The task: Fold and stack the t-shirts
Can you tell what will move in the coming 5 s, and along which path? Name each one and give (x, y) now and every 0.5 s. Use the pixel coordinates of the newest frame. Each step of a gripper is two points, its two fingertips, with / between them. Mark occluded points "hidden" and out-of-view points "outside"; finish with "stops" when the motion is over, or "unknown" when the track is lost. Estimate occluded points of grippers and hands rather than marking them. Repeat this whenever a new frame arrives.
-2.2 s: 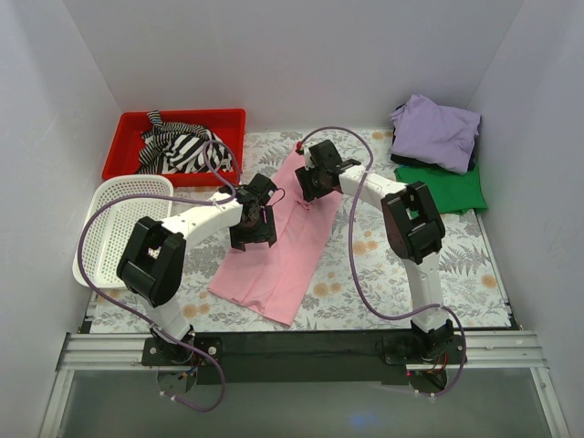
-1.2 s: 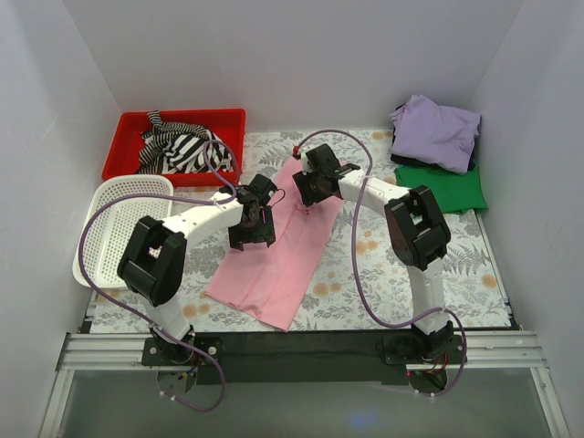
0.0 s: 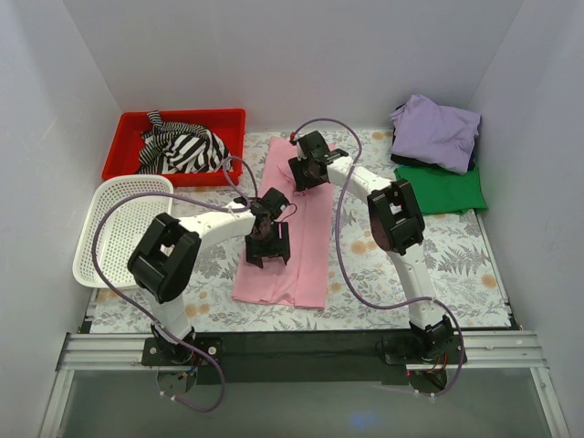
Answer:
pink t-shirt: (290, 224) (300, 226) (303, 224) (303, 224) (303, 224) (303, 224) (302, 225) (301, 227) (301, 227) (300, 230) (299, 234)
robot's left gripper: (264, 266)/(286, 263) (283, 272)/(306, 270) (271, 243)/(295, 240) (233, 285)/(258, 277) (245, 294)/(269, 285) (258, 301)/(275, 293) (264, 302)/(266, 301) (254, 305)/(266, 300) (252, 299)/(266, 292) (260, 296)/(261, 296) (263, 311)/(265, 310)
robot's right gripper: (299, 189)/(311, 185) (302, 187)/(314, 182) (313, 181)/(326, 176) (350, 240)/(366, 237) (350, 281)/(364, 281) (341, 292)/(353, 293) (339, 297)/(339, 297) (341, 294)/(344, 294) (339, 295)/(345, 295) (341, 298)/(341, 298) (342, 305)/(342, 305)

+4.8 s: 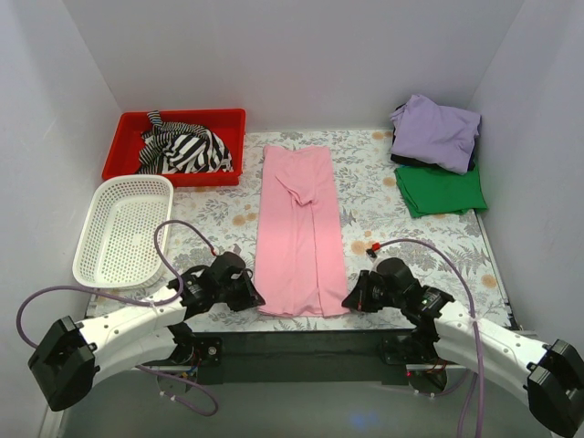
pink t-shirt: (299, 234) (298, 234) (297, 217) (296, 211) (293, 203) (297, 199) stops
robot's left gripper: (263, 302)/(265, 301) (267, 287)/(269, 287) (263, 253)/(265, 252) (263, 231)/(265, 230) (256, 220)/(259, 219) (250, 211)/(257, 207) (268, 212)/(275, 210) (280, 229)/(285, 227) (278, 232)/(284, 230) (275, 213)/(280, 212) (270, 202)/(275, 201)
robot's right gripper: (343, 303)/(343, 303) (338, 282)/(338, 282) (333, 246)/(333, 246) (331, 222)/(331, 222) (328, 215)/(329, 214) (331, 194)/(337, 194) (326, 188)/(335, 187) (325, 211)/(333, 210) (323, 209)/(330, 208) (319, 203)/(326, 202) (313, 188)/(321, 187)

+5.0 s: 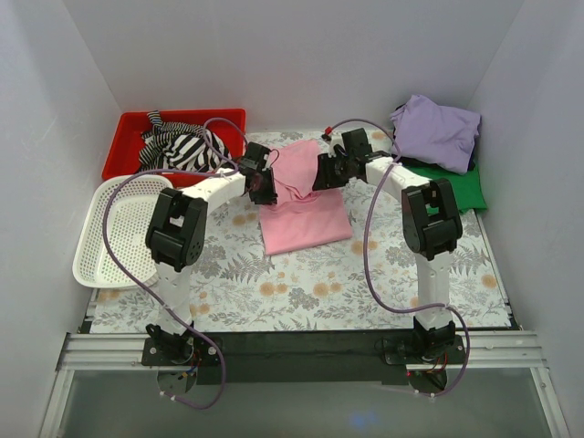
robot's left gripper: (271, 203)/(276, 202) (268, 192)/(273, 191) (278, 217)/(283, 216) (270, 205)/(274, 204) (254, 201)/(265, 198) (251, 240)/(271, 232) (259, 246)/(281, 234) (271, 254)/(281, 247) (273, 258)/(275, 257) (262, 257)/(273, 251) (271, 243)/(273, 242)
robot's right gripper: (313, 188)/(320, 187) (319, 186)/(327, 184) (320, 197)/(328, 195) (317, 195)/(324, 193) (336, 192)/(347, 189) (347, 228)/(359, 226) (343, 228)/(356, 226) (336, 229)/(346, 228) (336, 239)/(336, 239) stops

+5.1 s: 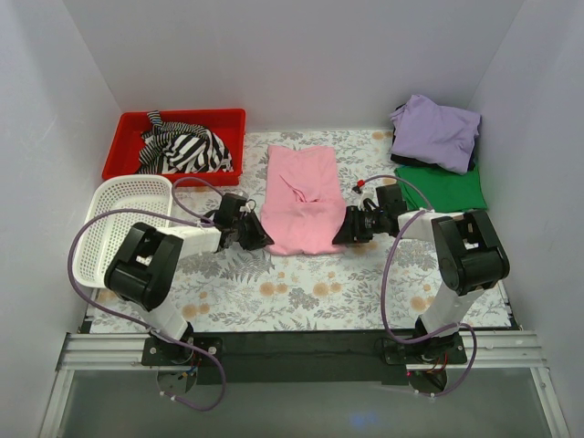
pink t-shirt: (303, 203) (301, 204) (301, 208) (302, 213) (303, 219) (304, 236) (305, 228) (305, 211) (303, 196) (302, 188) (302, 188)
robot's left gripper: (271, 243)/(273, 242) (268, 247)/(270, 246) (267, 249)/(269, 248) (268, 249)/(269, 248) (265, 259)/(267, 258) (265, 283)/(267, 282) (275, 239)/(277, 238) (266, 206)/(268, 205) (271, 193)/(273, 192) (259, 166)/(265, 161) (277, 185)/(283, 180)
robot's right gripper: (333, 241)/(339, 241) (338, 237)/(354, 237) (337, 238)/(349, 239) (332, 248)/(333, 248) (340, 260)/(340, 260) (341, 280)/(341, 280) (338, 237)/(338, 237) (337, 206)/(337, 206) (334, 186)/(334, 186) (337, 166)/(348, 166) (310, 185)/(318, 184)

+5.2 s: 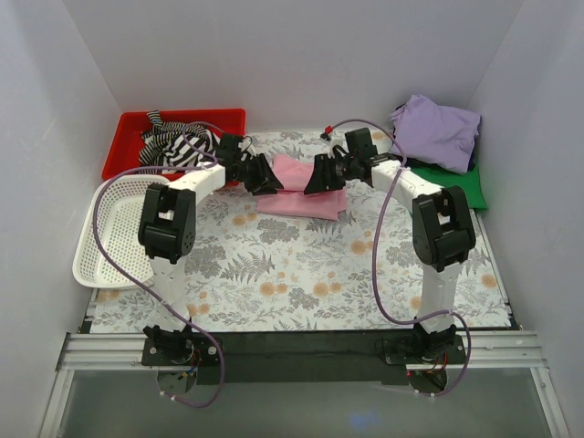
pink t-shirt: (302, 188) (302, 188) (302, 186) (303, 184) (301, 183) (299, 182) (299, 183) (304, 201) (314, 231) (318, 238) (317, 236)
robot's left gripper: (277, 192)/(283, 187) (282, 185)/(288, 181) (284, 160)/(290, 156) (284, 176)/(290, 173) (282, 166)/(289, 164) (280, 158)/(287, 156) (272, 168)/(284, 164) (270, 190)/(290, 186) (275, 189)/(297, 187) (290, 211)/(310, 209) (294, 207)/(313, 204)
robot's right gripper: (305, 192)/(313, 190) (305, 192)/(314, 192) (310, 171)/(319, 171) (313, 163)/(322, 163) (313, 176)/(322, 176) (304, 180)/(314, 176) (303, 191)/(314, 186) (310, 213)/(322, 207) (322, 237)/(336, 229) (317, 229)/(331, 222) (331, 217)/(346, 212)

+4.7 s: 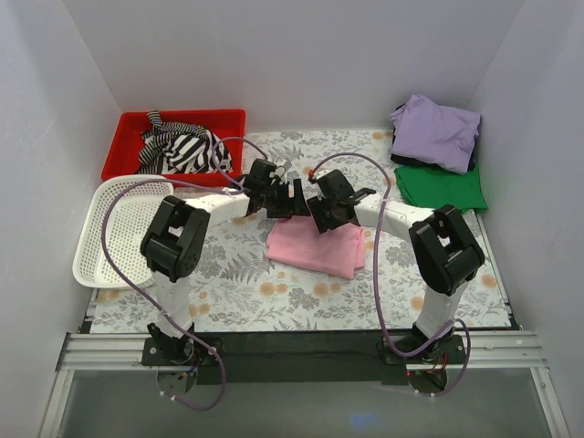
robot's left gripper: (291, 216)/(310, 214) (294, 207)/(313, 204) (289, 202)/(309, 199) (267, 216)/(289, 213) (267, 223)/(289, 220) (272, 240)/(292, 234) (261, 258)/(281, 251) (280, 206)/(301, 201) (288, 213)/(307, 210) (274, 204)/(294, 201) (264, 192)/(287, 188)
robot's right gripper: (320, 228)/(334, 221) (338, 212)/(353, 208) (350, 207)/(369, 205) (341, 256)/(360, 257) (334, 254)/(352, 256) (337, 253)/(337, 253) (339, 239)/(355, 239) (338, 207)/(356, 204) (325, 215)/(340, 214) (331, 212)/(347, 210) (341, 186)/(362, 180)

